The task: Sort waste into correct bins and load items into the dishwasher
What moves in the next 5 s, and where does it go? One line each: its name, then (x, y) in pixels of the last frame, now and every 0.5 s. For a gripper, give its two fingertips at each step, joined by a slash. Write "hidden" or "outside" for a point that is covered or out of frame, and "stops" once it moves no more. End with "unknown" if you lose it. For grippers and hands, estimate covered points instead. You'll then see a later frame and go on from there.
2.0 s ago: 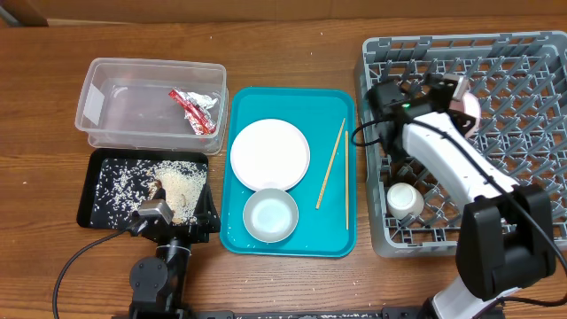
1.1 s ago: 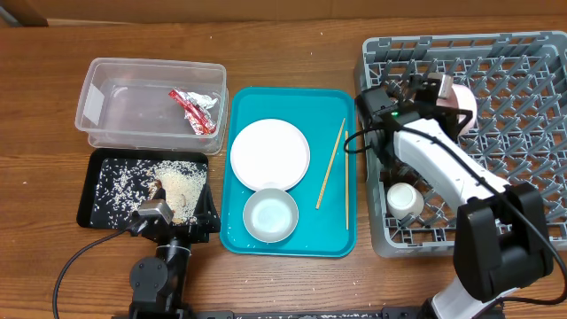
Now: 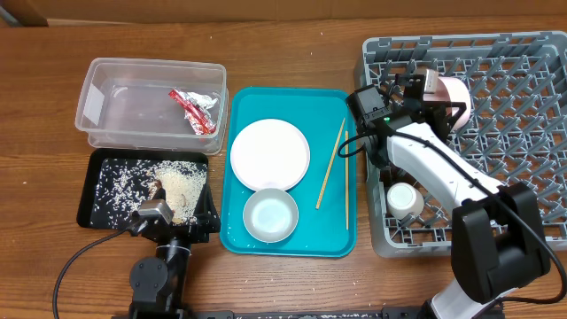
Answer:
pink bowl: (451, 104) (453, 115) (431, 123) (424, 129) (417, 134) hidden hidden hidden hidden (414, 136) (414, 136)
pale grey bowl: (270, 215) (270, 215) (270, 215) (270, 215) (270, 215) (303, 186) (359, 136) (414, 87) (456, 104) (486, 119) (470, 129)
robot's right gripper: (466, 111)/(466, 111) (466, 121)/(467, 121) (438, 124)/(456, 123) (399, 118)/(431, 118) (306, 173)/(325, 171) (288, 216)/(306, 208) (318, 210)/(318, 210) (450, 109)/(450, 109) (528, 117)/(529, 117) (499, 132)/(500, 132) (469, 134)/(480, 135)

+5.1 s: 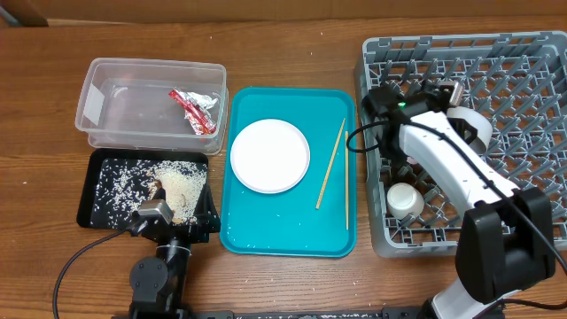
pale grey bowl: (468, 130) (454, 143) (451, 152) (448, 162) stops
wooden chopstick: (330, 163) (330, 163) (330, 163) (330, 163) (328, 163) (332, 138) (389, 97) (388, 134) stops
wooden chopstick: (346, 180) (346, 180) (346, 180) (346, 180) (346, 180) (346, 180) (346, 180) (346, 180) (346, 180) (344, 184) (354, 151)
robot's right gripper: (464, 135)/(477, 136) (459, 139)/(469, 141) (383, 131)/(403, 133) (323, 171)/(340, 172) (329, 181)/(332, 181) (335, 162)/(335, 162) (393, 121)/(394, 121) (346, 155)/(362, 151) (334, 174)/(352, 171) (337, 177)/(347, 176) (341, 166)/(342, 165)

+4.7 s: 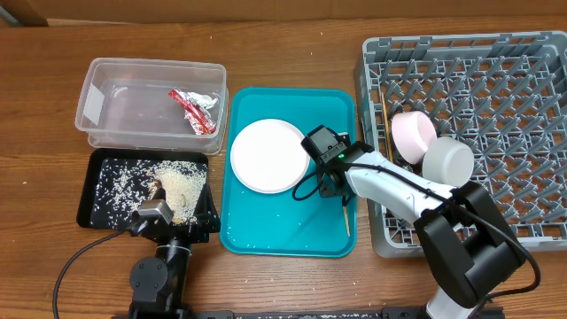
wooden chopstick: (342, 188) (365, 119) (387, 136) stops
pale pink plate: (269, 156) (269, 156) (269, 156) (269, 156) (271, 156) (280, 155) (348, 122) (468, 77) (511, 84) (497, 97) (495, 95)
robot's right gripper: (343, 182)/(344, 182) (367, 116)/(368, 116) (379, 119)/(393, 116) (310, 136)/(331, 137) (312, 160)/(316, 161) (312, 164)/(312, 164) (371, 125)/(371, 125) (531, 115)/(531, 115) (532, 113)/(532, 113) (519, 109)/(519, 109) (495, 105)/(502, 106)

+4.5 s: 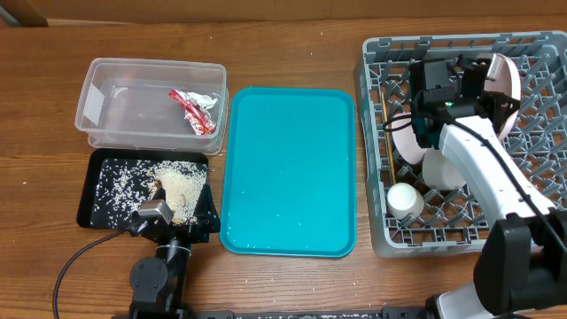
robot's right gripper: (519, 109)/(519, 109) (495, 105)/(502, 106) (424, 95)/(444, 96) (357, 182)/(413, 154) (372, 195)/(428, 167) (404, 164)/(459, 144) (394, 197)/(444, 175) (382, 192)/(427, 172) stops

